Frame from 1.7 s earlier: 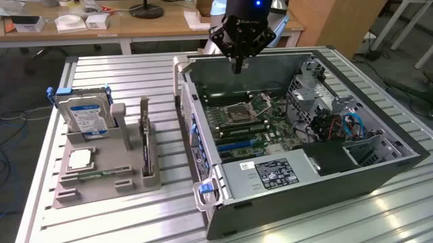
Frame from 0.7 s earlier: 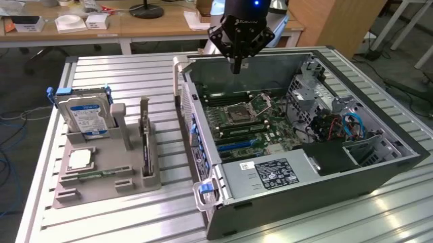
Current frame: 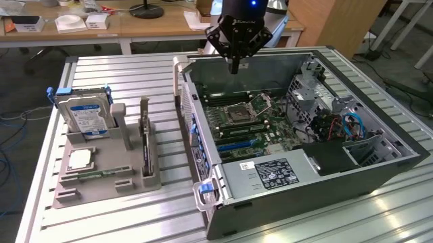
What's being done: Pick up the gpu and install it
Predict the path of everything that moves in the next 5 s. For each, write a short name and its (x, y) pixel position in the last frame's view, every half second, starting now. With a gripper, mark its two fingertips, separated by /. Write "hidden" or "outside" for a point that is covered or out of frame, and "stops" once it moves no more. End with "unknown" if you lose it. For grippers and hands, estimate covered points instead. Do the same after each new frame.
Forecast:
gripper: (232, 73)/(232, 73) (230, 73)/(230, 73) (228, 73)/(228, 73) (227, 74)/(227, 74) (226, 74)/(226, 74) (224, 74)/(224, 74) (223, 74)/(223, 74) (221, 74)/(221, 74) (220, 74)/(220, 74) stops

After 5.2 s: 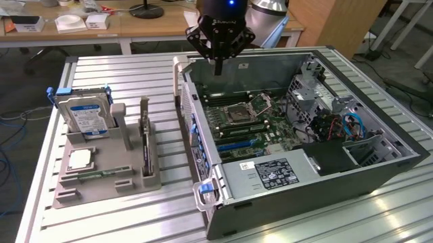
gripper: (216, 74)/(216, 74) (213, 75)/(213, 75) (211, 75)/(211, 75) (208, 75)/(208, 75) (206, 75)/(206, 75) (203, 76)/(203, 76) (200, 76)/(200, 76) (197, 76)/(197, 76) (194, 76)/(194, 76) (191, 77)/(191, 77) (187, 77)/(187, 77)

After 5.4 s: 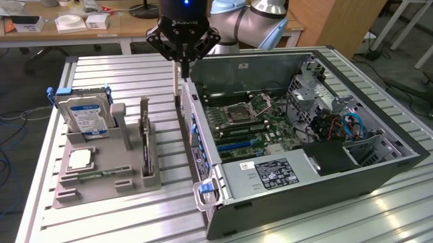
gripper: (184, 77)/(184, 77) (180, 78)/(180, 78) (176, 78)/(176, 78) (173, 79)/(173, 79) (169, 79)/(169, 79) (164, 80)/(164, 80) (159, 80)/(159, 80) (154, 81)/(154, 81) (150, 81)/(149, 81) (146, 82)/(145, 82) (141, 82)/(141, 82)

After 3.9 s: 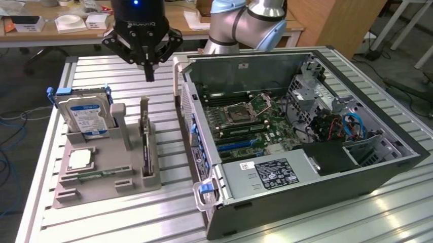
gripper: (150, 81)/(150, 81) (146, 82)/(146, 82) (142, 82)/(142, 82) (137, 83)/(137, 83) (133, 83)/(133, 83) (130, 84)/(130, 84) (130, 84)/(130, 84) (130, 84)/(130, 84) (131, 84)/(129, 84) (136, 83)/(124, 84) (137, 83)/(123, 84)

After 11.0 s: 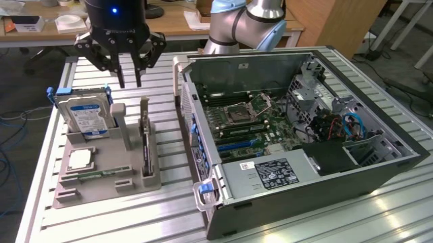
gripper: (138, 86)/(124, 87) (139, 87)/(124, 89) (139, 90)/(124, 91) (139, 93)/(125, 95) (139, 95)/(125, 97) (140, 97)/(125, 98) (140, 98)/(125, 100) (141, 100)/(124, 102) (142, 100)/(123, 103) stops

